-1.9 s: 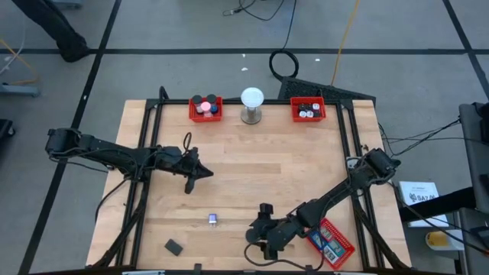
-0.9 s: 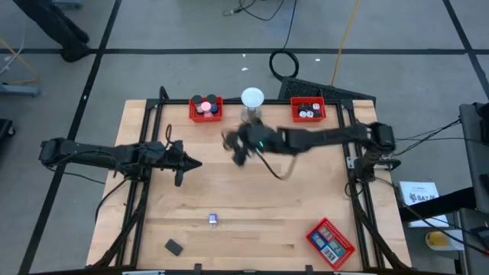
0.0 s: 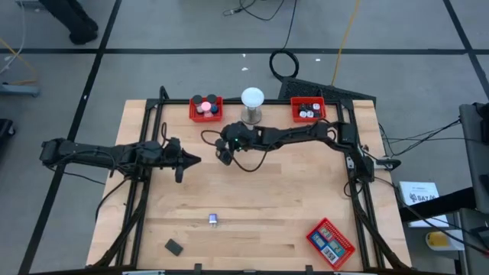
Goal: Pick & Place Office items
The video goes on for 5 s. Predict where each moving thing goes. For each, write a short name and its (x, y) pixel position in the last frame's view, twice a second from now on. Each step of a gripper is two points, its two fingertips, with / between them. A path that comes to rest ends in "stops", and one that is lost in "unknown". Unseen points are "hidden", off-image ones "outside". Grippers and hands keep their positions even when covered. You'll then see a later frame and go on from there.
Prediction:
small tan bottle with black cap: (221, 148) (221, 148) (221, 148) (221, 148) (221, 148) (221, 148) (202, 128) (198, 116) (196, 111) hidden hidden
robot's left gripper: (201, 160)/(201, 160) (200, 149)/(200, 149) (209, 138)/(216, 143) (213, 138)/(227, 146) (214, 140)/(226, 148) (216, 142)/(224, 147) (196, 123)/(205, 127) (188, 103)/(198, 105) (190, 104)/(199, 106) (193, 106)/(203, 108) (187, 110)/(199, 115)
robot's right gripper: (217, 148)/(223, 138) (227, 140)/(235, 126) (260, 137)/(262, 135) (273, 135)/(273, 135) stops

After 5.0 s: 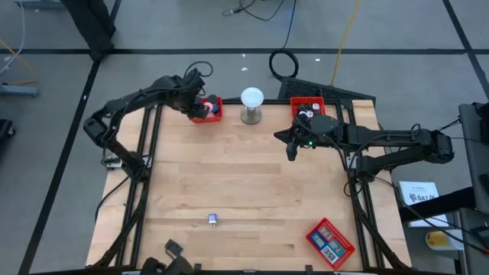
robot's left gripper: (187, 110)/(199, 115) (187, 105)/(193, 108) (201, 138)/(202, 138) (193, 183)/(194, 183) (178, 221)/(178, 225) (168, 232)/(163, 245) (166, 236)/(160, 250) (169, 239)/(162, 252) (179, 239)/(172, 252) (177, 241)/(173, 249) (179, 204)/(181, 212)

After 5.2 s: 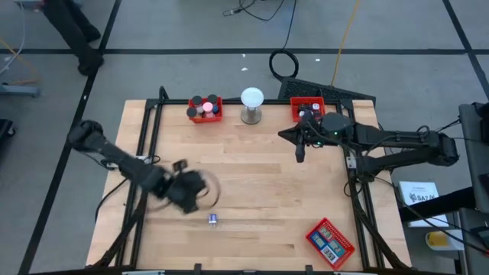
robot's left gripper: (197, 183)/(199, 191) (238, 152)/(240, 159) (260, 162)/(261, 169) (258, 172)/(257, 182) (244, 165)/(244, 167) (226, 158)/(226, 159) (217, 157)/(217, 157) stops
robot's right gripper: (278, 134)/(278, 134) (286, 134)/(286, 134) (287, 135)/(287, 135) (287, 135)/(287, 135) (283, 137)/(283, 137) (267, 150)/(268, 150) (257, 160)/(257, 158) (256, 183)/(258, 173) (255, 183)/(257, 173) (260, 182)/(262, 175) (280, 192)/(283, 186)

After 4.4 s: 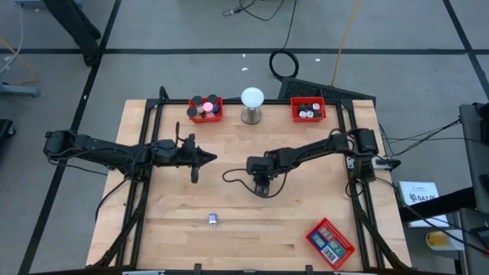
robot's left gripper: (217, 157)/(217, 157) (217, 157)/(217, 157) (217, 156)/(217, 157) (217, 154)/(217, 155) (217, 153)/(217, 154) (217, 153)/(217, 154) (217, 154)/(217, 155) (217, 159)/(217, 159) (216, 174)/(216, 174) (218, 203)/(219, 203) (209, 217)/(218, 217)
robot's right gripper: (258, 182)/(260, 175) (273, 187)/(276, 181) (310, 223)/(315, 217) (331, 253)/(336, 249) (330, 257)/(336, 252) (329, 258)/(335, 253) (332, 256)/(337, 251) (318, 191)/(318, 190) (294, 177)/(294, 177) (291, 173)/(291, 173) (291, 173)/(291, 173)

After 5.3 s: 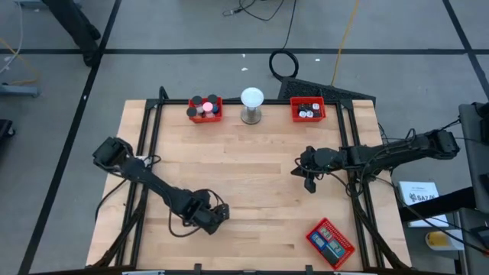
robot's left gripper: (210, 221)/(223, 218) (209, 223)/(217, 221) (213, 209)/(219, 210) (241, 165)/(245, 168) (257, 160)/(260, 164) (250, 159)/(253, 166) (257, 158)/(261, 169) (253, 160)/(258, 166) (252, 158)/(255, 161) (251, 153)/(258, 157) (251, 154)/(257, 159)
robot's right gripper: (291, 173)/(291, 173) (289, 170)/(289, 170) (289, 170)/(289, 170) (289, 167)/(289, 167) (287, 165)/(287, 165) stops

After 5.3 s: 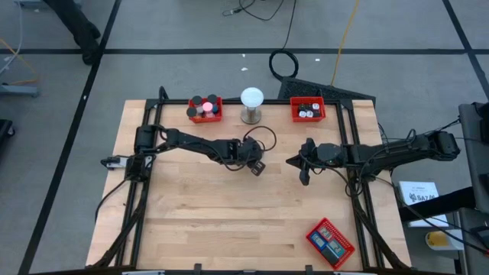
small blue and white stamp: hidden hidden (257, 149) hidden hidden (207, 170) hidden hidden hidden hidden (268, 160)
robot's left gripper: (253, 155)/(256, 158) (255, 157)/(255, 158) (252, 155)/(252, 155) (235, 156)/(235, 156) (203, 167)/(203, 167) (204, 169)/(205, 172) (205, 159)/(207, 168) (204, 165)/(206, 177) (207, 166)/(208, 176) (223, 164)/(225, 169) (263, 160)/(267, 161)

